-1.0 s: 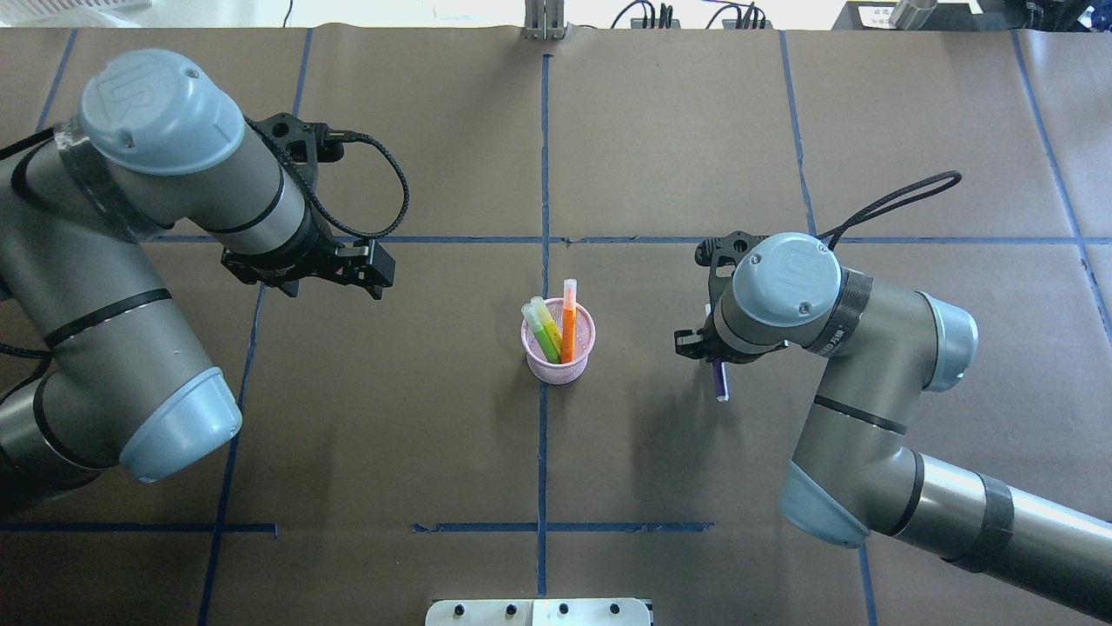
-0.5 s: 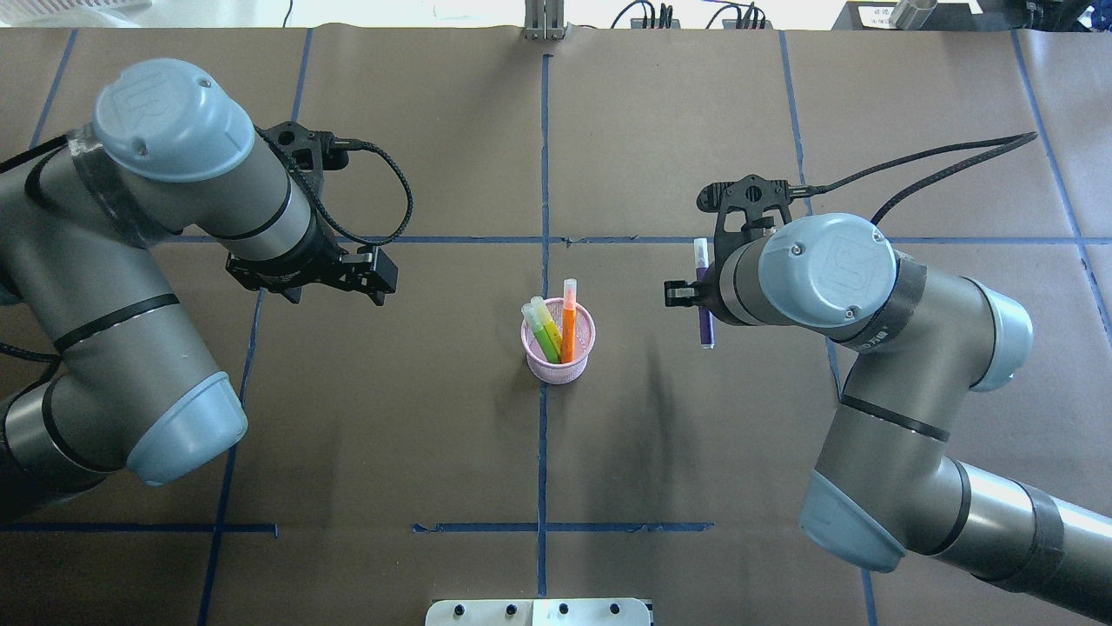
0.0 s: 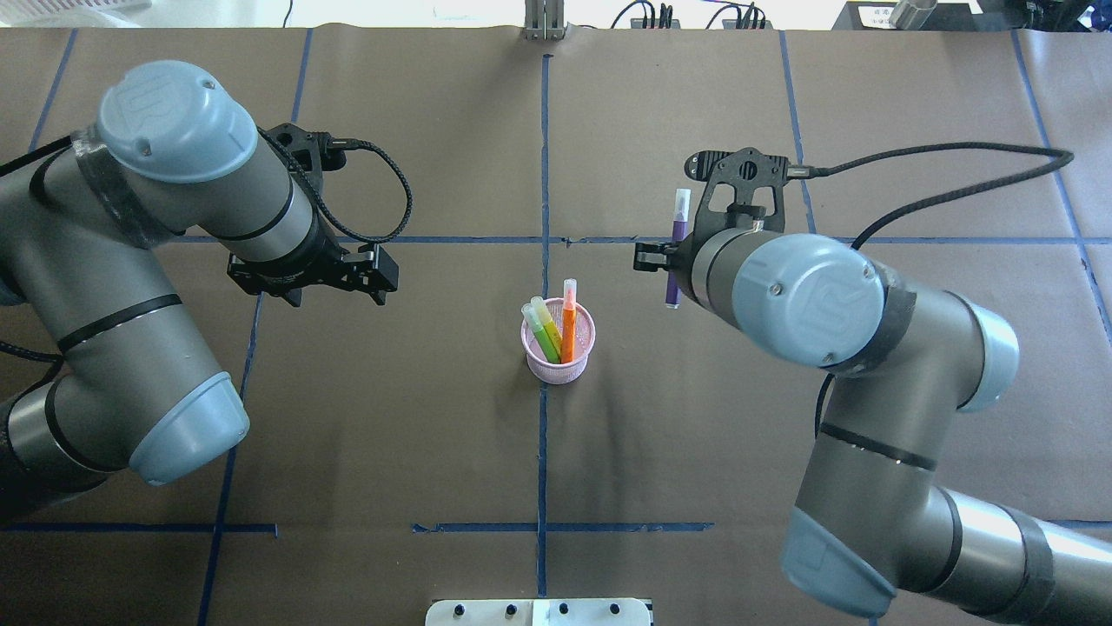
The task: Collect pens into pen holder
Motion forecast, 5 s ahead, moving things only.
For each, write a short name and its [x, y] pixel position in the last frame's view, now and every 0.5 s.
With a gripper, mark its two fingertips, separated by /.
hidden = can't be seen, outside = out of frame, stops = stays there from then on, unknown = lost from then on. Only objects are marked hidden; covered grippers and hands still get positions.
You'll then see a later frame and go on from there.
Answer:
purple pen: [676, 249] [634, 245] [599, 263] [584, 284] [574, 301] hidden [573, 346] stops
robot's left gripper: [302, 300]/[379, 298] [303, 301]/[380, 299] [303, 301]/[380, 299] [304, 301]/[381, 298] [305, 300]/[382, 298] [307, 299]/[384, 297] [307, 299]/[384, 296] [278, 274]/[355, 279] [154, 217]/[229, 240] outside/[38, 193] outside
robot's right gripper: [660, 251]/[674, 253] [611, 259]/[625, 261] [580, 274]/[594, 277] [573, 293]/[586, 296] [558, 301]/[581, 305] [527, 305]/[598, 318] [540, 283]/[612, 297] [589, 276]/[663, 286] [698, 230]/[772, 230] [914, 207]/[984, 190] outside

